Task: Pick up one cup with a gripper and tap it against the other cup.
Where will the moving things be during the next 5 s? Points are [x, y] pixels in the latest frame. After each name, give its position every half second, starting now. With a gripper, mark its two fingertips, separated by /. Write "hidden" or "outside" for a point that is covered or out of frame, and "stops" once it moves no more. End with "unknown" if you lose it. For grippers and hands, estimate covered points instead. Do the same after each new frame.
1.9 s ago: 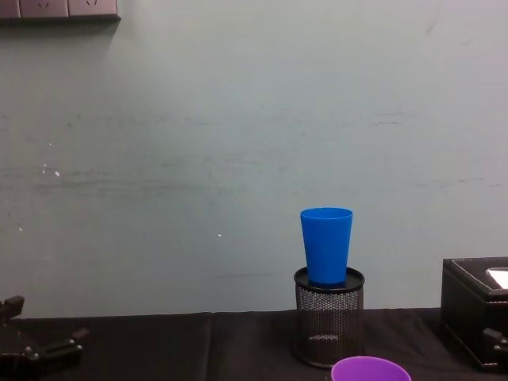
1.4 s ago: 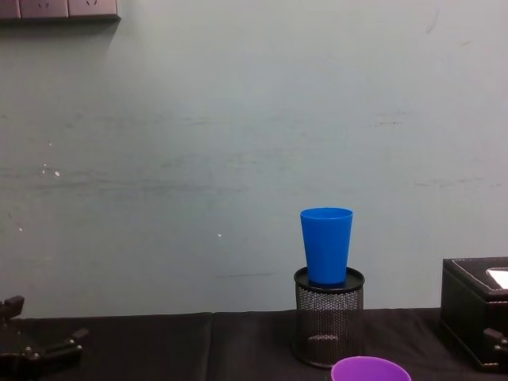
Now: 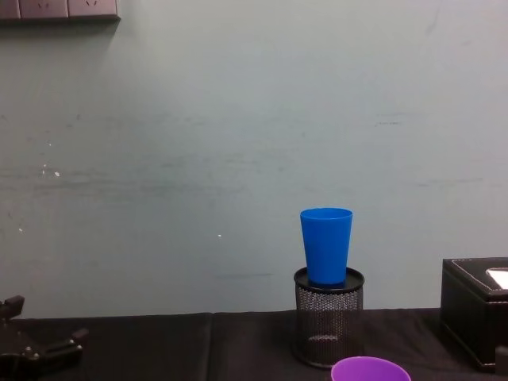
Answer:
purple cup: [371, 379] [370, 378] [366, 378] [367, 377] [368, 377] [372, 361] [370, 300] [365, 248] [366, 252] stops
right gripper: [498, 358]/[506, 330] outside [342, 379]/[403, 374] [336, 379]/[391, 369] [331, 379]/[380, 364] [332, 351]/[383, 330] [328, 276]/[382, 259] [324, 221]/[381, 210] [325, 224]/[382, 213] stops

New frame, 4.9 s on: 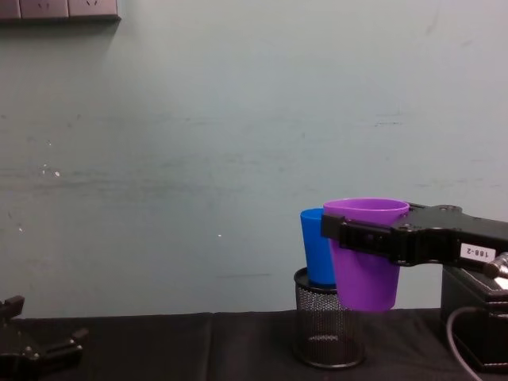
purple cup: [366, 253] [366, 253] [366, 253] [366, 253] [366, 253] [366, 253] [366, 253] [366, 253] [366, 253] [362, 263] [356, 275]
right gripper: [324, 225]/[382, 214] [324, 225]/[382, 214] [324, 225]/[382, 214] [324, 225]/[382, 214] [324, 225]/[382, 214] [324, 225]/[382, 214] [324, 225]/[382, 214] [324, 225]/[382, 214] [324, 225]/[382, 214] [321, 236]/[377, 224] [318, 250]/[368, 239]

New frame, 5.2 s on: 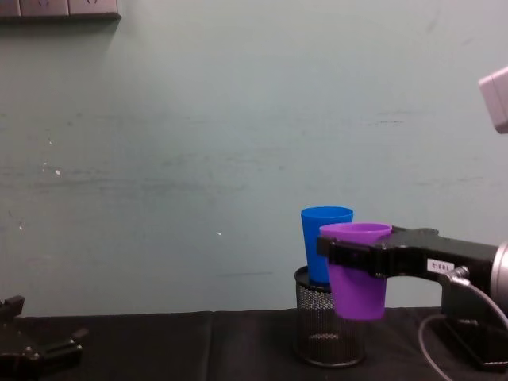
purple cup: [356, 270] [350, 260] [347, 252] [344, 245] [341, 238] [337, 232] stops
right gripper: [319, 246]/[368, 235] [315, 237]/[361, 227] [313, 230]/[358, 221] [310, 224]/[354, 215] [309, 217]/[352, 210] [305, 210]/[348, 204] stops

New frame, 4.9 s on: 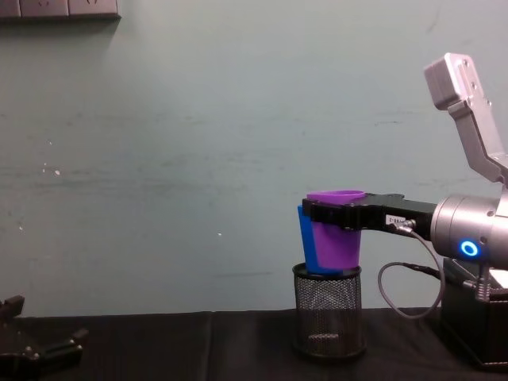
purple cup: [336, 229] [336, 229] [336, 229] [336, 229] [336, 229] [336, 229] [336, 229] [336, 229] [334, 233] [340, 257] [356, 314]
right gripper: [304, 207]/[347, 201] [304, 207]/[347, 201] [304, 207]/[347, 201] [304, 207]/[347, 201] [304, 207]/[347, 201] [304, 207]/[347, 201] [304, 207]/[347, 201] [304, 207]/[347, 201] [302, 211]/[346, 204] [305, 232]/[353, 223] [317, 291]/[367, 275]

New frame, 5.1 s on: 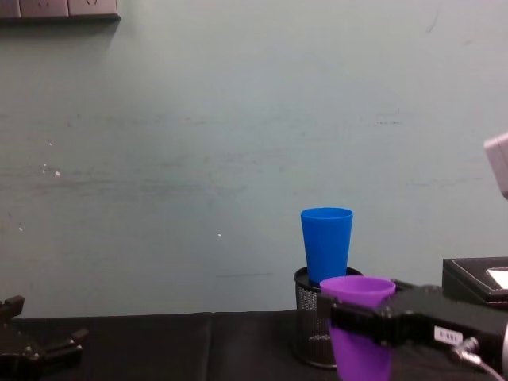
purple cup: [360, 327] [364, 357] [360, 369] [363, 371] stops
right gripper: [320, 305]/[370, 287] [325, 343]/[375, 321] [321, 371]/[372, 346] [324, 374]/[375, 350] [321, 378]/[374, 349] [337, 361]/[394, 333] [368, 329]/[428, 309] [398, 297]/[462, 284] [409, 284]/[474, 274] stops

